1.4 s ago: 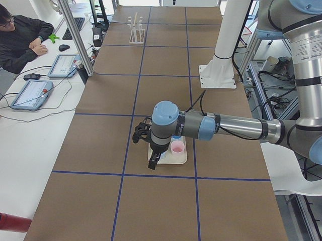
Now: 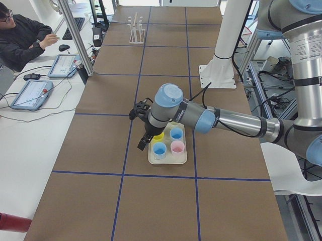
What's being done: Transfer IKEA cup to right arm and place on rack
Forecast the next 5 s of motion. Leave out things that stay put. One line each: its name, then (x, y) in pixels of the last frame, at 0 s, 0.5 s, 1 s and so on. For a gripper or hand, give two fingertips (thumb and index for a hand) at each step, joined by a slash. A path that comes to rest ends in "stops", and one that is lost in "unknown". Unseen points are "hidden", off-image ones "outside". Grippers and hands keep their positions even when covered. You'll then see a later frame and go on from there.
yellow cup: (157, 136) (157, 136) (157, 136) (157, 136) (157, 136) (157, 136) (157, 136) (157, 136) (157, 136) (151, 124) (145, 112)
hand on the left: (54, 35)/(59, 38) (33, 25)/(34, 26) (11, 16)/(9, 14) (5, 13)/(1, 11) stops
robot's left gripper: (141, 148)/(152, 134) (127, 131)/(140, 120) (126, 125)/(141, 115) (132, 131)/(145, 122) (140, 140)/(152, 130) (145, 140)/(156, 131) (149, 142)/(160, 133) (153, 140)/(158, 135) (154, 139)/(156, 137) (151, 135)/(151, 135) (139, 129)/(139, 129)
robot's right gripper: (171, 3)/outside (167, 0)/outside (167, 1)/outside (169, 4)/(166, 3) (168, 12)/(166, 11) (168, 19)/(166, 17) (168, 19)/(166, 18) (168, 20)/(166, 18) (168, 20)/(166, 18) (166, 20)/(163, 18) (160, 20)/(157, 18)

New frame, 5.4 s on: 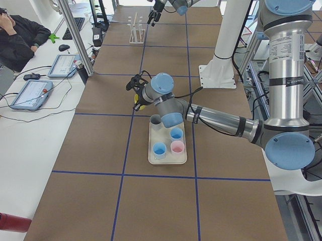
robot's left gripper: (137, 103)/(138, 103) (145, 75)/(145, 75) (157, 55)/(157, 54) (164, 49)/(165, 49) (169, 48)/(169, 48) (169, 49)/(170, 49) (171, 50)/(171, 49) (171, 52)/(171, 52) stops
robot's right gripper: (152, 27)/(148, 25) (158, 42)/(152, 38) (169, 50)/(160, 46) (174, 53)/(163, 49) (177, 52)/(166, 49) (178, 52)/(167, 49) stops

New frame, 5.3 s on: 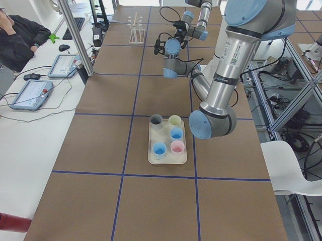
yellow cup: hidden hidden hidden (150, 44) (143, 40) (137, 28) (133, 13) (131, 5) (130, 8) (130, 11) (130, 14)
hand on the left: (4, 14)/(1, 12) (4, 14)/(1, 11) (4, 13)/(1, 11) (4, 13)/(1, 11) (4, 14)/(1, 12) (4, 15)/(0, 13) (4, 16)/(0, 14) (10, 20)/(8, 19) (26, 28)/(26, 29) (42, 36)/(45, 38) (49, 39)/(53, 42)
robot's left gripper: (170, 53)/(170, 53) (169, 56)/(170, 50) (162, 65)/(166, 52) (154, 80)/(158, 68) (146, 99)/(153, 87) (146, 105)/(153, 93) stops
robot's right gripper: (177, 52)/(169, 50) (177, 52)/(169, 51) (172, 51)/(165, 49) (161, 49)/(154, 45) (148, 44)/(142, 39) (140, 23)/(135, 17) (137, 4)/(130, 0) (135, 1)/(128, 0) (133, 5)/(127, 5) (132, 8)/(126, 7) (133, 10)/(126, 10)

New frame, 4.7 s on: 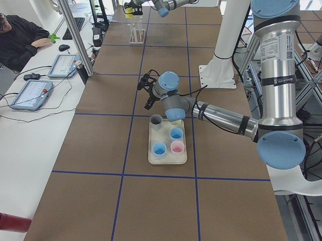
yellow cup: (129, 13) (130, 15) (130, 17) (131, 20) (130, 23) stops
green plastic tool: (53, 38) (52, 38) (50, 38) (48, 39) (47, 38) (46, 38) (45, 37) (45, 37) (46, 38) (49, 40) (49, 40)
hand on the left: (49, 39)/(53, 42) (50, 39)/(54, 43) (49, 40)/(52, 43) (47, 40)/(50, 43) (46, 39)/(49, 42) (45, 39)/(48, 42) (44, 39)/(48, 42) (44, 39)/(47, 43) (44, 41)/(47, 45) (44, 42)/(46, 47) (41, 44)/(43, 49)
robot's left gripper: (147, 105)/(155, 93) (147, 106)/(155, 93) (147, 106)/(155, 93) (147, 106)/(155, 93) (147, 106)/(155, 93) (147, 106)/(155, 93) (146, 113)/(154, 101) (146, 120)/(154, 108) (150, 122)/(157, 111) (152, 126)/(159, 116) (154, 125)/(158, 119)
robot's right gripper: (132, 9)/(126, 9) (133, 10)/(127, 11) (133, 12)/(127, 13) (134, 14)/(128, 14) (134, 14)/(127, 15) (134, 14)/(126, 14) (136, 20)/(127, 16) (141, 25)/(133, 18) (146, 28)/(138, 22) (148, 30)/(141, 24) (149, 30)/(141, 25)

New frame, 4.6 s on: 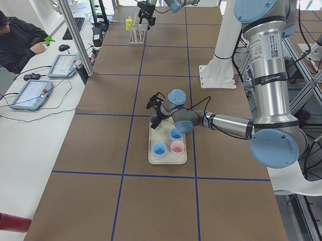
grey cup: (156, 122) (156, 120) (155, 119) (155, 114) (154, 90) (153, 75) hidden hidden hidden hidden hidden
hand on the left: (44, 43)/(46, 48) (40, 44)/(43, 49) (37, 45)/(39, 51) (34, 46)/(37, 52) stops
robot's left gripper: (152, 126)/(159, 116) (154, 125)/(158, 120) (156, 123)/(156, 123) (152, 119)/(152, 118) (151, 96)/(151, 95) (155, 67)/(155, 67) (162, 51)/(162, 51) (163, 50)/(164, 50) (164, 52)/(164, 52) stops
robot's right gripper: (148, 30)/(141, 25) (149, 30)/(141, 25) (149, 31)/(142, 26) (151, 33)/(143, 28) (154, 43)/(145, 39) (162, 50)/(151, 48) (166, 54)/(156, 52) (172, 56)/(160, 54) (174, 54)/(162, 52) stops

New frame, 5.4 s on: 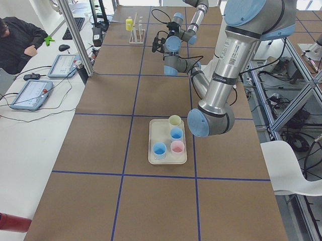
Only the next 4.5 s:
grey cup: hidden hidden hidden (157, 47) (152, 39) (142, 25) (134, 13) (133, 5) (131, 5) (129, 5)
robot's left gripper: (165, 53)/(165, 52) (166, 53)/(166, 53) (164, 57)/(166, 48) (160, 65)/(163, 52) (156, 82)/(162, 70) (156, 89)/(162, 77) (153, 94)/(160, 82) (152, 97)/(159, 85) stops
robot's right gripper: (173, 52)/(163, 51) (172, 53)/(164, 51) (171, 53)/(163, 51) (164, 52)/(157, 49) (152, 50)/(145, 46) (145, 32)/(139, 27) (139, 10)/(133, 6) (137, 1)/outside (134, 2)/(128, 2) (132, 4)/(126, 4)

